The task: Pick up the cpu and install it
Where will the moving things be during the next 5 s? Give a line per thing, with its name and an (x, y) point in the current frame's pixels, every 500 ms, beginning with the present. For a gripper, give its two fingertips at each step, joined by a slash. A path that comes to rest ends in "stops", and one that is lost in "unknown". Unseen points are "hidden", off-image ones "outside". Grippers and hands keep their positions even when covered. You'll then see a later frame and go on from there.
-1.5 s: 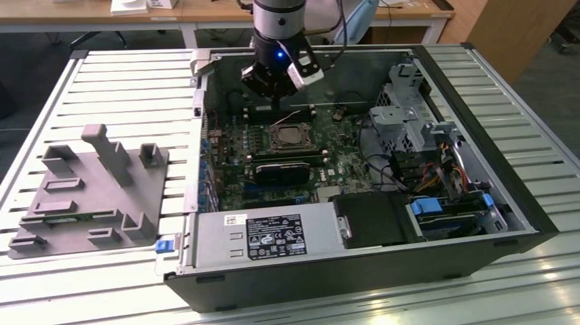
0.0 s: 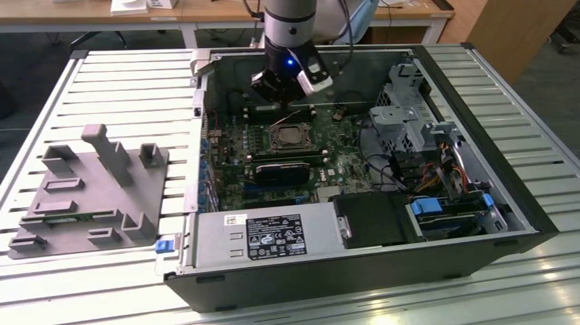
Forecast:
robot gripper: (282, 113)/(285, 113) (284, 114)/(287, 114) (285, 116)/(289, 116) (288, 117)/(291, 117) (290, 119)/(293, 119) (291, 121)/(295, 121) stops

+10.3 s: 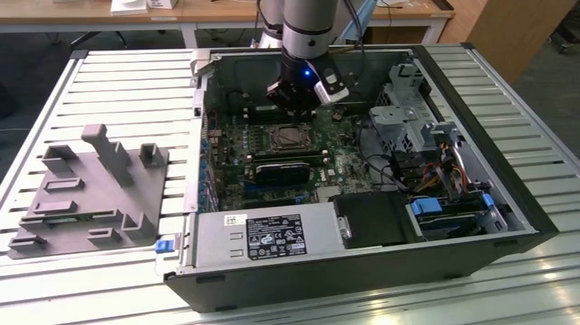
robot gripper: (295, 123)/(299, 123) (296, 119)/(300, 119) (296, 112)/(300, 112) (297, 110)/(301, 110) (297, 113)/(301, 113) (298, 119)/(302, 119) (298, 122)/(301, 122) (297, 125)/(301, 125) (297, 127)/(301, 127) (298, 130)/(302, 130) (299, 135)/(303, 135)

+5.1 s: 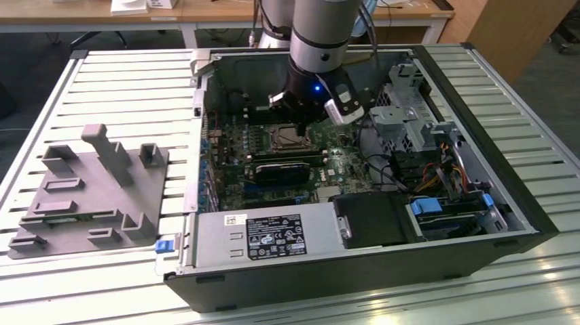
robot gripper: (299, 136)/(303, 136) (295, 140)/(298, 140) (291, 143)/(295, 143) (289, 145)/(293, 145) (287, 147)/(291, 147) (286, 149)/(289, 149) (285, 151)/(288, 151) (285, 154)/(288, 154) (282, 155)/(286, 155) (280, 156)/(283, 156) (277, 157)/(281, 157)

